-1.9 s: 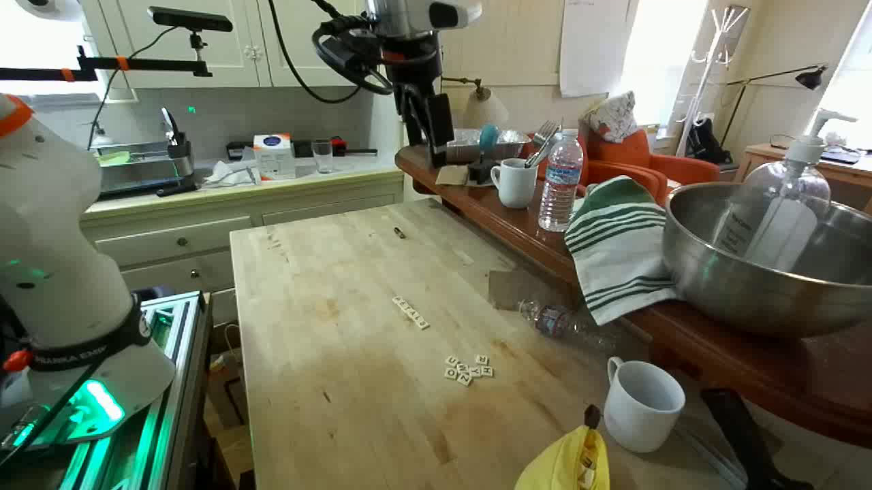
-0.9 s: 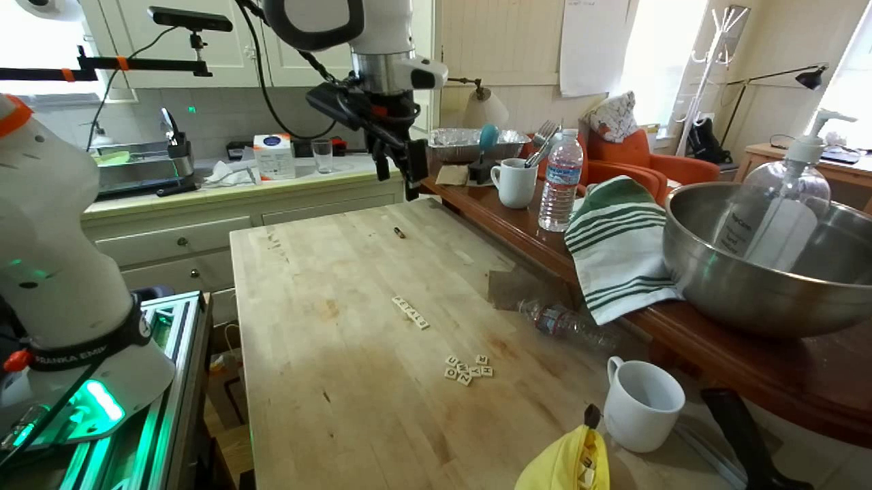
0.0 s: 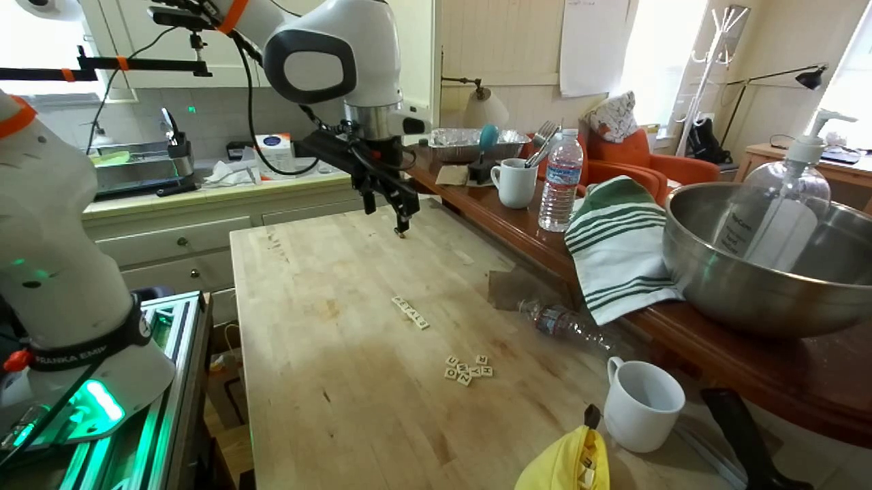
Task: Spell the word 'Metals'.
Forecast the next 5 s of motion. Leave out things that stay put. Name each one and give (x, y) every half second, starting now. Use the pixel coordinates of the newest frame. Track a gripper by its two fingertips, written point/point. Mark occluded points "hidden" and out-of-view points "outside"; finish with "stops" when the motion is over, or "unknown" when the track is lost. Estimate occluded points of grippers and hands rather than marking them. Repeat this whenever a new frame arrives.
cream letter tile: (398, 299) (398, 299) (398, 299) (398, 299) (398, 299) (401, 299) (407, 299) (417, 300) (434, 304) (450, 322) (459, 340)
gripper: (403, 231)/(372, 215) (392, 263)/(366, 245) (390, 279)/(379, 271) (388, 286)/(388, 286) (392, 292)/(392, 292) (398, 296)/(398, 296) (400, 296)/(400, 296) (415, 293)/(415, 292) (433, 295)/(433, 295) (453, 318)/(452, 317) (459, 337)/(459, 337)

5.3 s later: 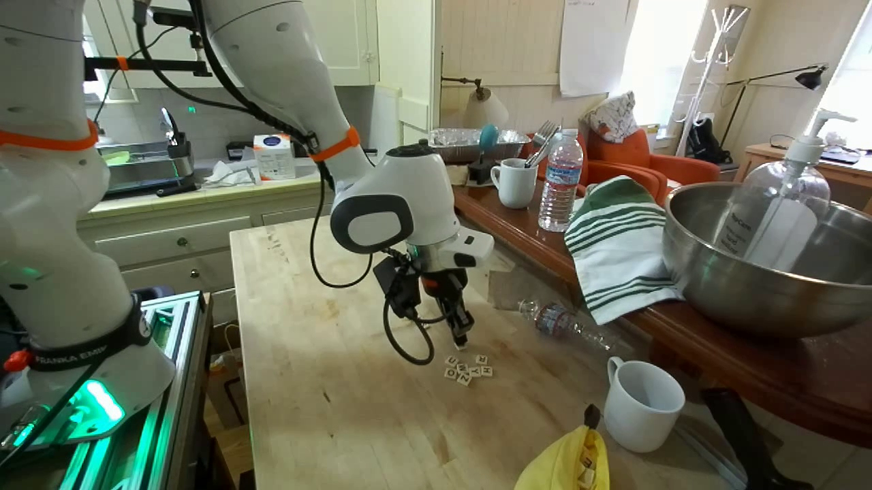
gripper: (461, 342)/(461, 341) (469, 328)/(469, 328) (471, 319)/(471, 319) (471, 323)/(471, 322) (470, 324)/(470, 324) (470, 324)/(470, 324) (474, 334)/(474, 334) (474, 342)/(474, 342) (475, 356)/(475, 356) (475, 366)/(475, 366) (477, 373)/(476, 373)

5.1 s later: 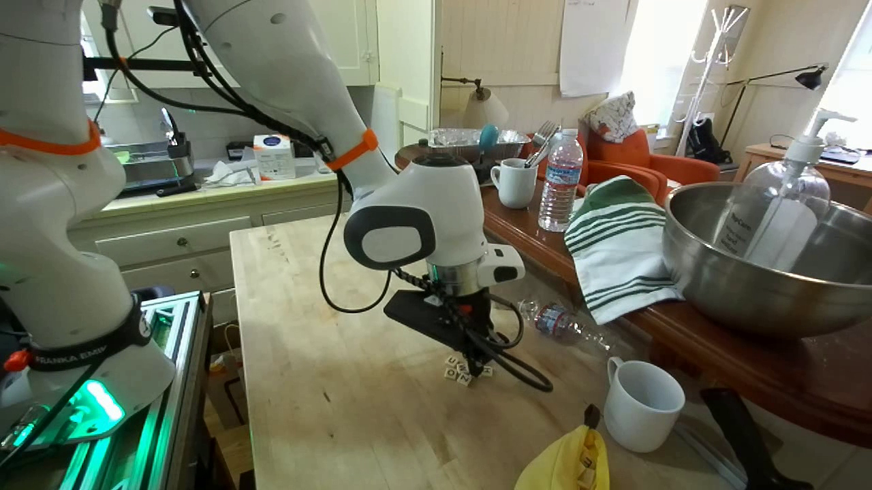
cream letter tile: (461, 367) (461, 367) (461, 367) (461, 367) (461, 367) (466, 363) (477, 357) (485, 352) (478, 342) (465, 334) (457, 325)
gripper: (477, 373)/(477, 373) (475, 372)/(474, 372) (471, 369)/(470, 369) (469, 367)/(469, 367) (466, 369)/(466, 369) (468, 365)/(468, 365) (479, 357)/(478, 357) (484, 352)/(484, 352) (479, 341)/(479, 341) (466, 333)/(466, 333) (459, 324)/(459, 324)

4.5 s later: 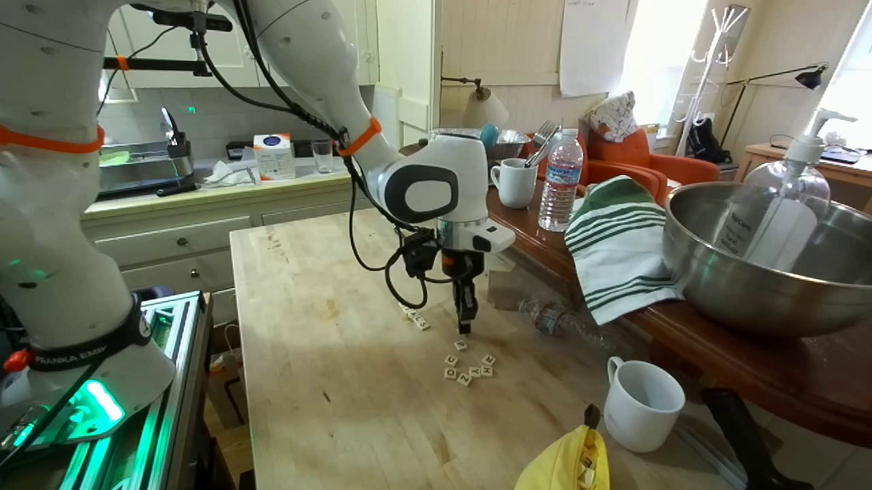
cream letter tile: (465, 333) (457, 325) (433, 313) (427, 305) (426, 304) (426, 304) (426, 304) (426, 304) (426, 304) (423, 304) (418, 305)
gripper: (465, 333)/(465, 332) (458, 323)/(458, 323) (434, 313)/(435, 313) (427, 306)/(427, 306) (428, 296)/(429, 295) (443, 294)/(443, 293) (435, 297)/(435, 297) (434, 301)/(434, 300) (436, 301)/(436, 300) (433, 303)/(433, 302) (429, 305)/(429, 304)

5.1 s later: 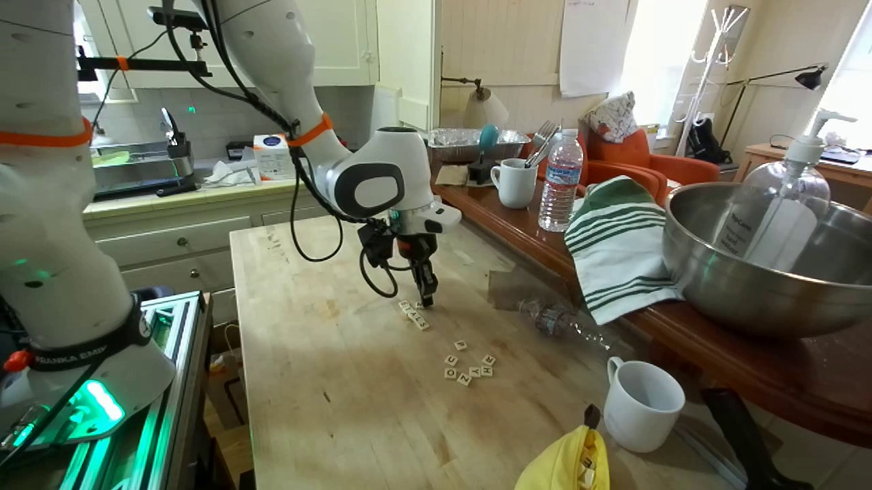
gripper: (428, 304)/(428, 304) (422, 299)/(422, 299) (415, 296)/(415, 295) stops

